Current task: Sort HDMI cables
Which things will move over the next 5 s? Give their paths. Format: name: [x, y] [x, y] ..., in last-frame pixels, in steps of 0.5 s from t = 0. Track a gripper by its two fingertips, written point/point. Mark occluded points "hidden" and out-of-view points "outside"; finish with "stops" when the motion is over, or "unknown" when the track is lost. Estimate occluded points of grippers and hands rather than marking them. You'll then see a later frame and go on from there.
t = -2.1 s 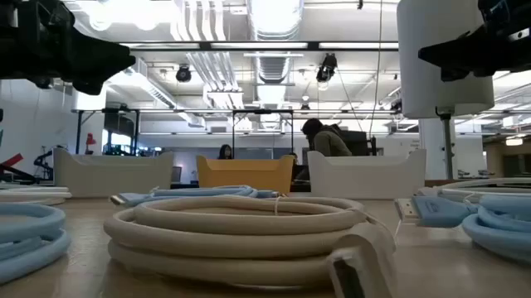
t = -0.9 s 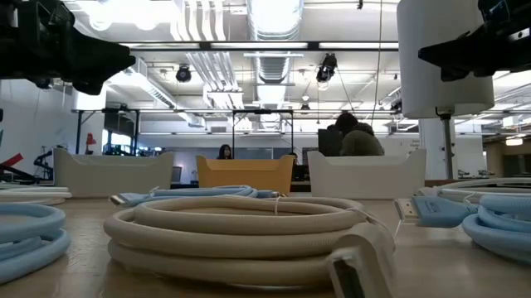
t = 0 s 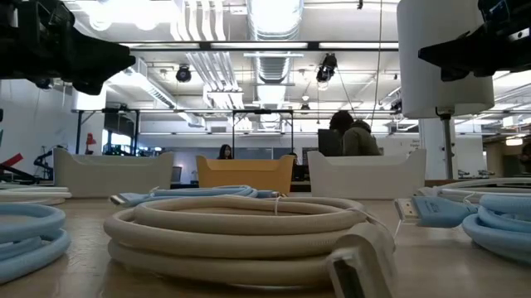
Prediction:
robot's left gripper: [134, 67]/[129, 60] [134, 67]/[129, 59] [134, 67]/[129, 59] [134, 67]/[129, 59] [134, 67]/[129, 59] [134, 67]/[129, 59] [134, 68]/[129, 60] [134, 68]/[127, 58] [135, 67]/[129, 59] [135, 52]/[129, 42] [137, 41]/[132, 30]
robot's right gripper: [420, 54]/[420, 54] [420, 54]/[420, 54] [420, 54]/[420, 54] [420, 54]/[420, 54] [420, 54]/[420, 54] [420, 54]/[420, 54] [420, 54]/[420, 54] [421, 41]/[421, 41] [416, 27]/[416, 27] [401, 17]/[401, 17] [372, 2]/[371, 4]

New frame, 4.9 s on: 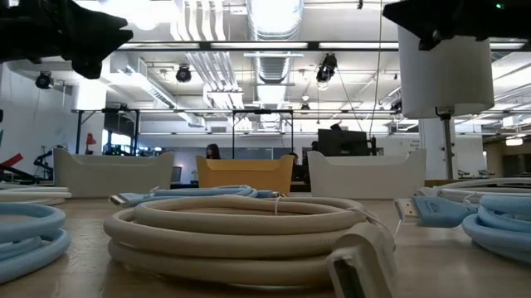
coiled blue HDMI cable: [201, 198] [201, 198] [201, 198] [201, 198] [202, 195] [206, 181] [212, 158] [184, 131] [152, 113] [135, 129] [132, 130]
robot's left gripper: [136, 43]/[131, 32] [148, 51]/[144, 38] [182, 71]/[182, 62] [203, 128]/[204, 125] [201, 182]/[203, 186] [201, 196]/[203, 198] [208, 163]/[208, 163] [178, 110]/[178, 110] [144, 91]/[144, 92] [129, 105]/[130, 106] [134, 107]/[134, 107]
robot's right gripper: [381, 9]/[380, 10] [338, 8]/[338, 15] [324, 22]/[325, 30] [339, 60]/[339, 67] [332, 79]/[333, 84] stops

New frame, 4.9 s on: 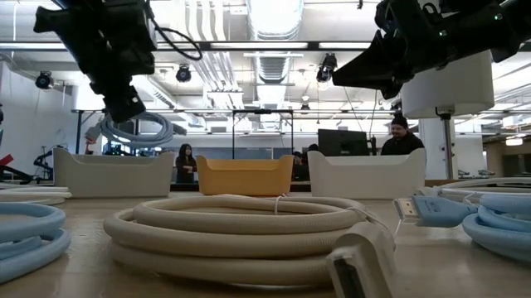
coiled blue HDMI cable: [135, 130] [121, 130] [116, 143] [118, 157] [119, 165] stops
robot's left gripper: [131, 106]/[131, 107] [115, 112]/[115, 113] [109, 119]/[109, 119] [111, 134]/[111, 135] [106, 145]/[109, 151] [114, 131]/[120, 141] [144, 125]/[150, 132] [185, 132]/[184, 127] [160, 99]/[146, 83] [43, 124]/outside [23, 220]/outside
robot's right gripper: [332, 78]/[332, 81] [332, 78]/[332, 81] [332, 78]/[332, 81] [332, 78]/[332, 81] [332, 79]/[333, 82] [332, 79]/[333, 82] [332, 79]/[333, 82] [332, 80]/[333, 83] [333, 81]/[333, 84] [336, 88]/[337, 91] [340, 97]/[340, 100]

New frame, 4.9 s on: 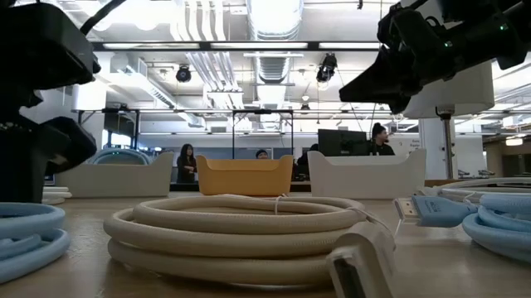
coiled blue HDMI cable: [18, 240] [32, 236] [75, 184] [142, 86] [142, 96] [130, 128] [118, 154] stops
robot's left gripper: [24, 208]/outside [36, 212]/[22, 212] [119, 145]/[119, 145] [147, 68]/[147, 68] [134, 71]/[134, 72] [122, 102]/[123, 103] [103, 134]/[104, 135] [107, 125]/[114, 130] [141, 103]/[148, 107] [198, 88]/[200, 83] [202, 92]/[203, 87]
robot's right gripper: [339, 95]/[340, 98] [346, 108]/[346, 111] [348, 113]/[349, 116] [330, 62]/[330, 66] [319, 30]/[319, 35] [322, 44]/[322, 48] [322, 44]/[322, 48] [322, 43]/[322, 48] [321, 39]/[321, 44] [326, 30]/[321, 43] [436, 115]/[418, 135]

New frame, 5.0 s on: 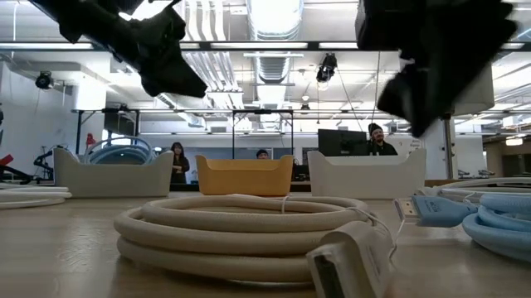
coiled blue HDMI cable: [499, 225] [499, 225] [481, 224] [415, 176] [349, 128] [306, 100] [313, 103] [310, 102] [309, 102] [304, 100] [300, 100]
robot's left gripper: [202, 92]/[203, 87] [199, 100]/[201, 95] [200, 99]/[201, 95] [201, 98]/[202, 93] [216, 82]/[219, 73] [248, 88]/[251, 76] [272, 98]/[275, 86] [264, 99]/[267, 87] [260, 98]/[263, 86] [261, 95]/[263, 84] [262, 94]/[263, 80]
robot's right gripper: [436, 115]/[418, 135] outside/[519, 193] [487, 223]/[465, 221] [472, 196]/[469, 196] [335, 95]/[338, 94] [322, 87]/[325, 85] [321, 88]/[325, 86] [320, 89]/[324, 87] [320, 89]/[323, 87] [316, 88]/[319, 86] [314, 89]/[318, 87]

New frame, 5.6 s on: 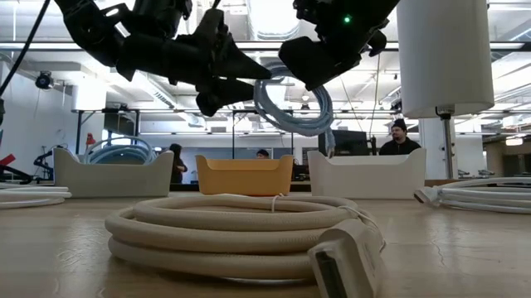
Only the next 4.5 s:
coiled blue HDMI cable: [294, 99] [288, 106] [277, 111] [236, 106] [150, 91] [117, 108] [119, 133] [111, 145] [112, 148] [113, 151]
robot's left gripper: [261, 94]/[266, 78] [263, 90]/[264, 87] [257, 103]/[258, 101] [218, 87]/[219, 86] [140, 65]/[141, 65] [113, 84]/[113, 84] [121, 107]/[121, 107] [109, 125]/[109, 125] [116, 112]/[117, 117] [138, 106]/[142, 110]
robot's right gripper: [310, 86]/[313, 85] [308, 87]/[312, 85] [303, 90]/[315, 85] [304, 89]/[317, 84] [306, 92]/[318, 87] [306, 92]/[318, 87] [306, 92]/[318, 87] [306, 94]/[319, 88] [307, 94]/[319, 88] [308, 108]/[319, 103]

